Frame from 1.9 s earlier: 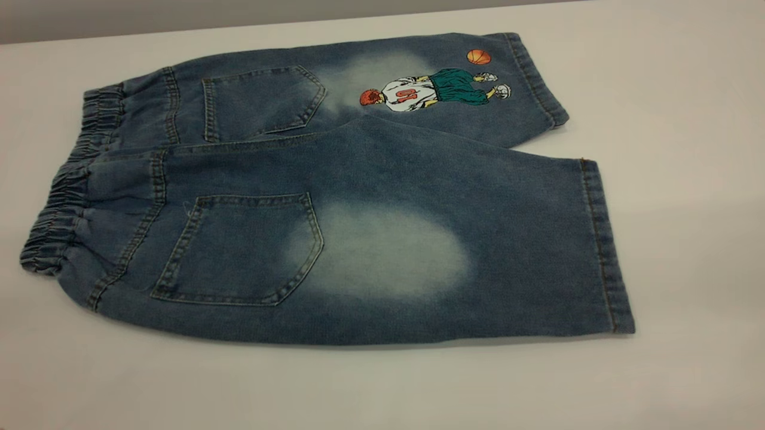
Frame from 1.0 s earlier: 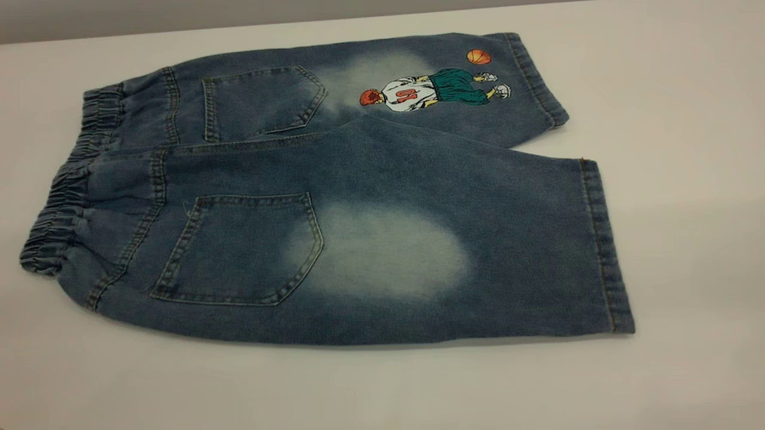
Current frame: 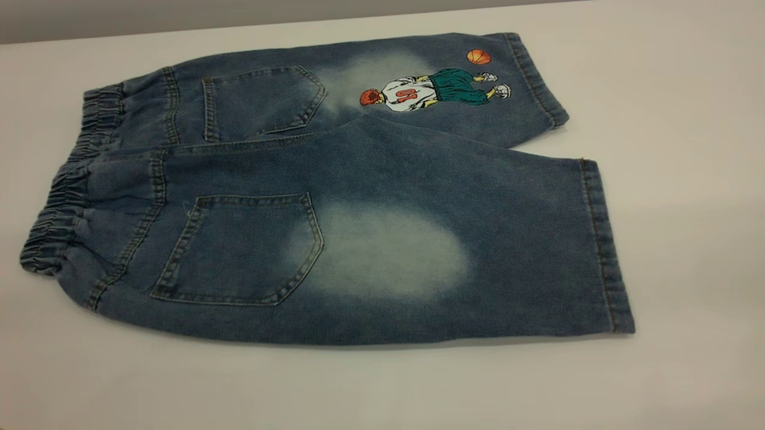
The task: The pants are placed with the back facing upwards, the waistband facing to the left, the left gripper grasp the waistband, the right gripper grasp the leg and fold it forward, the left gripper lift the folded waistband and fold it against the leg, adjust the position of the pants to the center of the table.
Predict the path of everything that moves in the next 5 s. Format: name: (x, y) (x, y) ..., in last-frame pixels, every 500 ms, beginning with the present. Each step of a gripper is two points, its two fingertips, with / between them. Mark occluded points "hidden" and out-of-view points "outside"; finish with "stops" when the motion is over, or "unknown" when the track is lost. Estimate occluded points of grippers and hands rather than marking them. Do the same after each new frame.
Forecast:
robot's left gripper: outside outside outside outside outside/(35, 259) (47, 264)/(92, 247) (27, 290)/(74, 277) (28, 293)/(71, 283) (58, 285)/(72, 282) (54, 168)/(69, 165) (67, 164)/(81, 162)
robot's right gripper: outside outside outside (756, 99)/outside (739, 88)/outside (738, 87)/outside (737, 86)/outside (736, 85)/outside (733, 111)/outside (673, 217)/(727, 231) (581, 306)/(623, 327)

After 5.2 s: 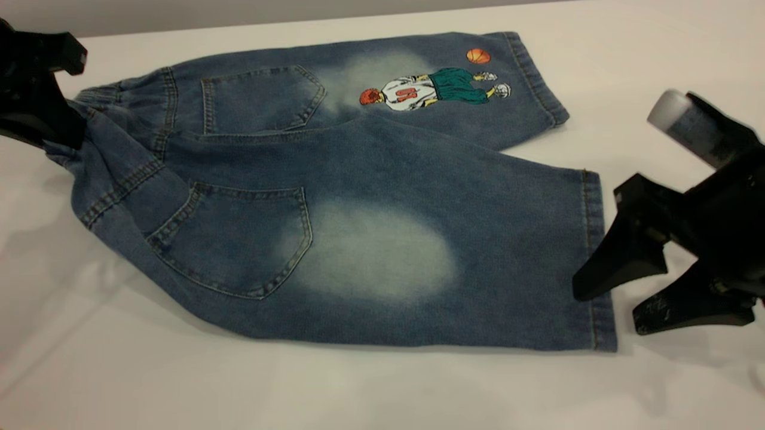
blue denim pants: (335, 192) (332, 192) (330, 191) (327, 190) (326, 212) (326, 219) (332, 181) (299, 137) (284, 127) (266, 116) (276, 137)
robot's left gripper: (67, 164)/(82, 162) (67, 164)/(82, 162) (67, 172)/(82, 170) (65, 186)/(79, 183) (36, 242)/(53, 240) (5, 312)/(23, 306) (10, 180)/(25, 169) (22, 134)/(34, 119) (17, 153)/(25, 137) (35, 110)/(41, 95) (77, 151)/(84, 138)
robot's right gripper: (571, 311)/(610, 332) (538, 331)/(570, 351) (540, 333)/(543, 334) (528, 289)/(530, 291) (590, 311)/(592, 312) (653, 271)/(655, 272) (644, 56)/(647, 57) outside outside (433, 8)/(435, 10) (440, 55)/(442, 56)

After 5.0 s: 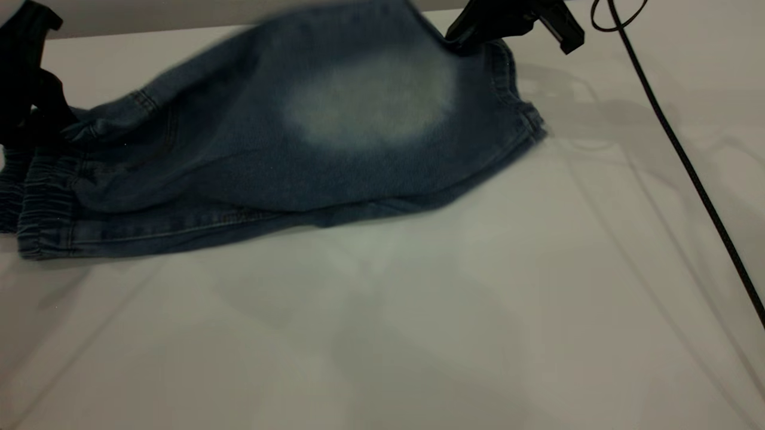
blue denim pants: (275, 136) (282, 152) (286, 155) (287, 156) (287, 156) (287, 157) (292, 158) (297, 155) (291, 140) (291, 132) (302, 137)
robot's left gripper: (77, 151)/(84, 138) (88, 157)/(99, 143) (88, 141)/(131, 110) outside/(29, 69) outside outside/(4, 194) (42, 233)/(85, 210) (74, 245)/(84, 239) (70, 158)/(81, 153) (70, 58)/(81, 52) (134, 40)/(145, 35)
robot's right gripper: (438, 53)/(439, 55) (459, 81)/(463, 84) (448, 68)/(482, 84) (440, 34)/(479, 55) (422, 18)/(460, 43) (422, 18)/(460, 43) (422, 19)/(459, 44) (390, 29)/(428, 54) (281, 134)/(326, 145) (223, 183)/(269, 191) (221, 140)/(267, 150)

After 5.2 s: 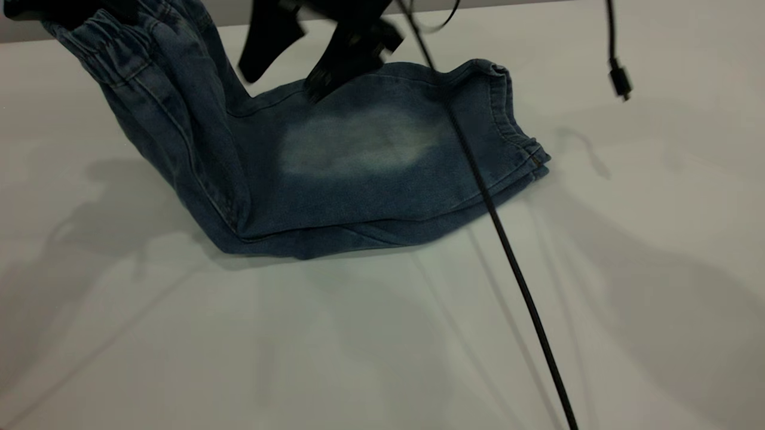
blue denim pants: (306, 139) (331, 135) (355, 131) (376, 130) (395, 129) (408, 132) (414, 137) (416, 139) (416, 139) (410, 142) (382, 161)
robot's left gripper: (134, 36)/(145, 31) outside outside outside (420, 8)/(432, 5) (484, 93)/(496, 92) (494, 0)/(548, 1) outside outside outside outside
robot's right gripper: (249, 88)/(293, 99) (346, 129)/(385, 129) (319, 154)/(357, 157) (374, 33)/(411, 40) outside outside outside outside outside (395, 129)/(431, 116) (347, 180)/(387, 169)

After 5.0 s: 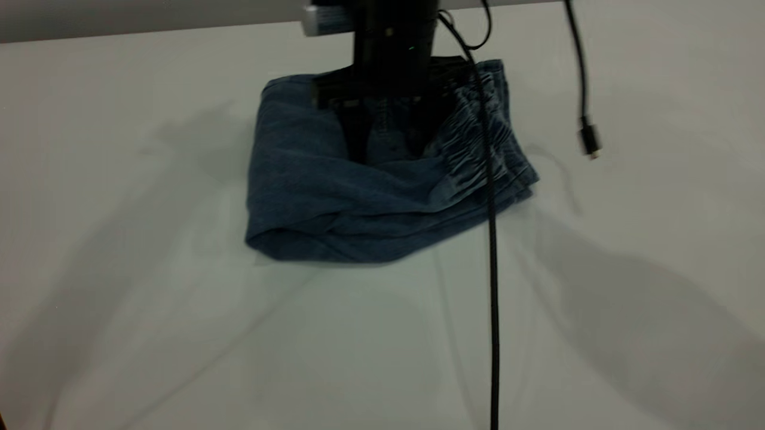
blue denim pants: (382, 161) (362, 172) stops
robot's right gripper: (347, 180)/(387, 169) (325, 172)/(368, 164) outside outside stops

